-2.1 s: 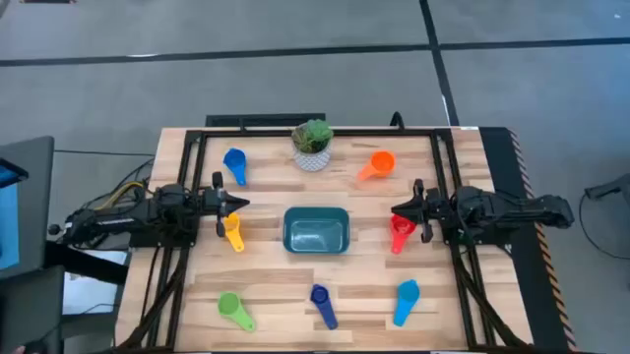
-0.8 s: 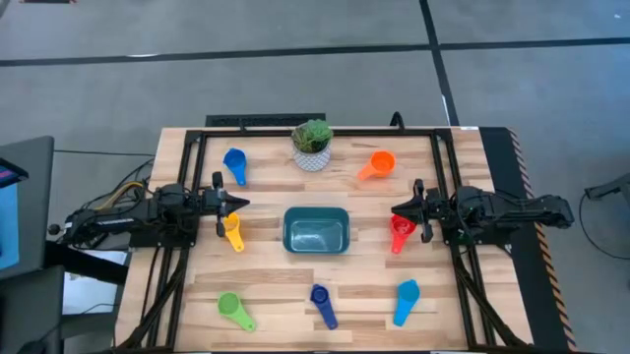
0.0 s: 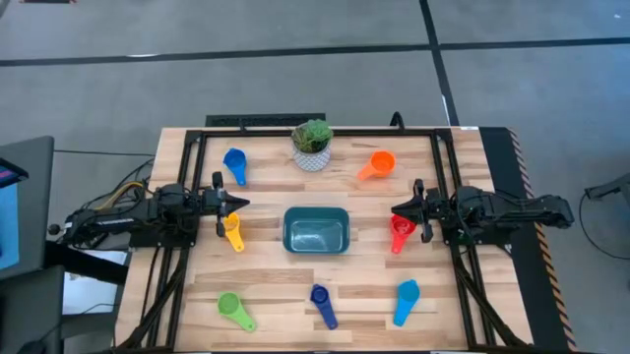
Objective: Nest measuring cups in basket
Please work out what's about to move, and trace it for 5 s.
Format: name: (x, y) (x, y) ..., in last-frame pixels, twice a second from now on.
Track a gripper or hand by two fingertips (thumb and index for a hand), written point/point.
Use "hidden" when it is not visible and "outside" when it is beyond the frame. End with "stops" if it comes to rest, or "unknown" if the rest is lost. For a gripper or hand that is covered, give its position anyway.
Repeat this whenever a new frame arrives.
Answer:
robot's left gripper: (250, 202)/(250, 202) (250, 202)/(250, 202) (248, 191)/(248, 191) (244, 181)/(244, 181) (237, 170)/(237, 170) (229, 158)/(232, 158) (243, 153)/(251, 153) (267, 134)/(276, 138) (311, 142)/(318, 150) (344, 169)/(349, 179) (367, 195)/(372, 205)
robot's right gripper: (392, 211)/(391, 208) (392, 211)/(391, 208) (392, 210)/(392, 207) (394, 202)/(393, 199) (400, 175)/(401, 174) (417, 152)/(417, 151) (412, 152)/(412, 151) (395, 163)/(397, 165) (399, 178)/(403, 179) (411, 189)/(415, 189) (412, 218)/(417, 217)

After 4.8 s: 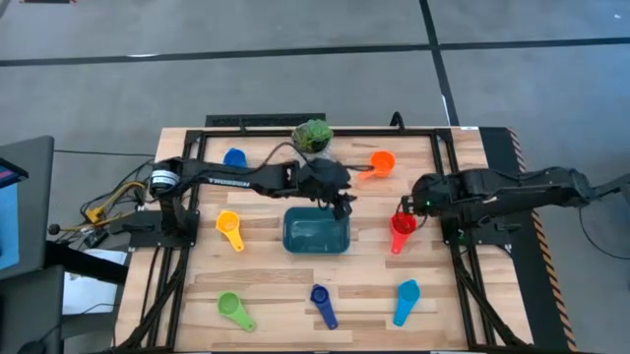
red measuring cup: (402, 229) (402, 229) (402, 229) (402, 229) (395, 226) (391, 224) (388, 221) (386, 190) (384, 159) (380, 159) (377, 159)
robot's left gripper: (352, 187)/(357, 197) (388, 200)/(394, 208) (401, 201)/(408, 210) (395, 206)/(401, 215) (389, 204)/(394, 214) (391, 207)/(392, 208) (389, 204)/(389, 204) (383, 166)/(383, 166) (388, 145)/(388, 145) (384, 141)/(384, 141) (380, 145)/(381, 145)
robot's right gripper: (412, 212)/(417, 212) (418, 216)/(422, 215) (433, 208)/(437, 205) (432, 208)/(437, 206) (432, 207)/(436, 205) (432, 207)/(436, 205) (432, 207)/(436, 204) (431, 205)/(435, 202) (427, 199)/(432, 198) stops

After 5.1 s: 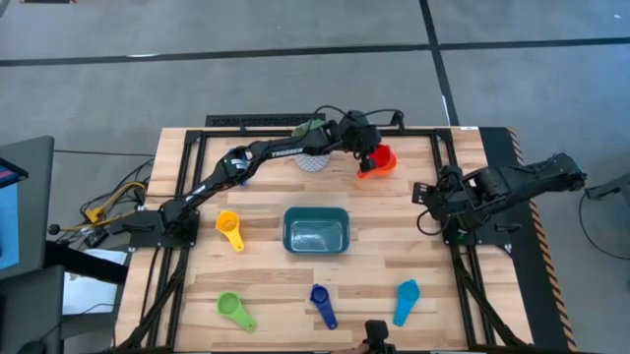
robot's left gripper: (381, 145)/(381, 145) (381, 142)/(381, 145) (380, 134)/(382, 141) (366, 160)/(368, 164) (362, 168)/(363, 169) (363, 160)/(363, 160) (362, 164)/(362, 164) (361, 168)/(361, 168) (366, 171)/(366, 172) (362, 174)/(362, 174) (355, 170)/(355, 171)
robot's right gripper: (422, 197)/(427, 198) (422, 197)/(427, 198) (422, 197)/(427, 198) (422, 194)/(427, 194) (390, 181)/(390, 181) (379, 180)/(379, 180) (375, 177)/(375, 178) (374, 179)/(375, 179) (375, 177)/(375, 177) (373, 179)/(374, 179) (380, 181)/(381, 181)

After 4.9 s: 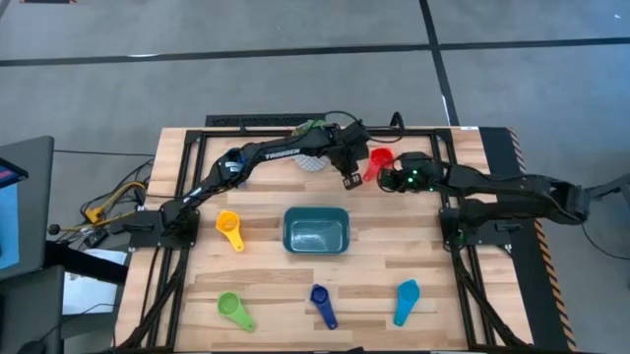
royal blue measuring cup: (236, 164) (236, 164) (236, 164) (236, 164) (236, 164) (236, 164) (236, 164) (236, 164) (237, 164) (240, 162) (259, 160)
robot's left gripper: (356, 170)/(356, 170) (339, 182)/(339, 182) (337, 213)/(337, 213) (330, 219)/(330, 219) (321, 194)/(321, 195) (281, 196)/(281, 196) (238, 160)/(238, 160) (224, 155)/(233, 155) (226, 156)/(232, 157) (232, 153)/(232, 154) (243, 146)/(244, 146)
robot's right gripper: (378, 180)/(379, 180) (382, 190)/(383, 190) (380, 202)/(381, 202) (380, 210)/(381, 209) (379, 210)/(380, 209) (377, 199)/(378, 199) (375, 184)/(376, 185) (376, 176)/(377, 176) (376, 176)/(377, 176) (375, 180)/(376, 180) (376, 182)/(377, 182)

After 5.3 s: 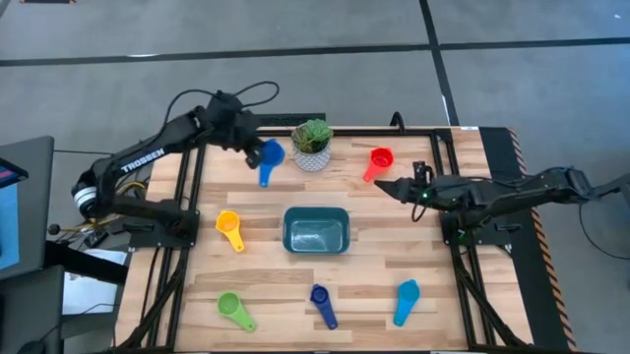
royal blue measuring cup: (270, 159) (318, 159) (355, 162) (363, 161) (371, 159) (377, 158) stops
robot's left gripper: (266, 142)/(266, 142) (312, 144)/(312, 144) (349, 145)/(349, 145) (376, 131)/(376, 131) (377, 141)/(377, 141) (376, 142)/(376, 142) (375, 141)/(376, 143) (374, 141)/(377, 147) (365, 137)/(368, 141) (357, 136)/(360, 141) (331, 159)/(334, 164)
robot's right gripper: (375, 180)/(375, 181) (392, 171)/(393, 170) (396, 174)/(397, 173) (398, 160)/(399, 160) (401, 153)/(402, 153) (401, 153)/(402, 153) (401, 153)/(402, 153) (401, 154)/(402, 154) (403, 153)/(405, 153) (401, 156)/(403, 156) (399, 160)/(401, 160)

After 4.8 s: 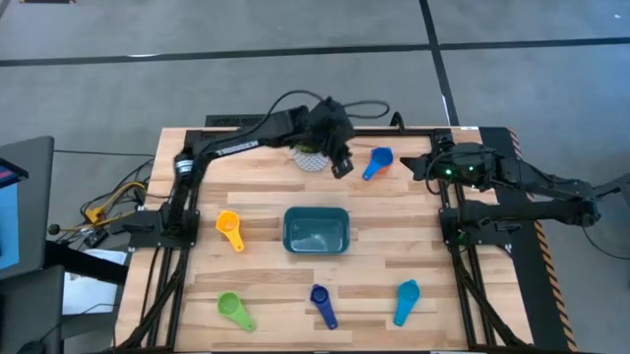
yellow measuring cup: (230, 228) (230, 228) (230, 228) (230, 228) (230, 228) (229, 225) (232, 229) (242, 215) (251, 195) (257, 205) (257, 211)
hand on the left: outside outside outside outside outside outside (35, 8)/(28, 12) (117, 23)/(112, 28) (207, 41)/(202, 50) outside (539, 105)/(535, 117)
hand on the right: outside outside outside outside outside outside outside outside outside (475, 33)/(484, 43) (537, 39)/(543, 46)
robot's left gripper: (349, 147)/(352, 152) (292, 169)/(296, 172) (245, 190)/(250, 193) (227, 209)/(231, 211) (215, 210)/(222, 213) (211, 214)/(219, 220) (220, 218)/(221, 219) (235, 203)/(236, 204) (253, 170)/(253, 171) (258, 189)/(258, 190) (258, 196)/(258, 198)
robot's right gripper: (400, 159)/(401, 159) (398, 160)/(399, 159) (383, 155)/(385, 155) (358, 165)/(364, 161) (348, 168)/(356, 165) (349, 163)/(356, 160) stops

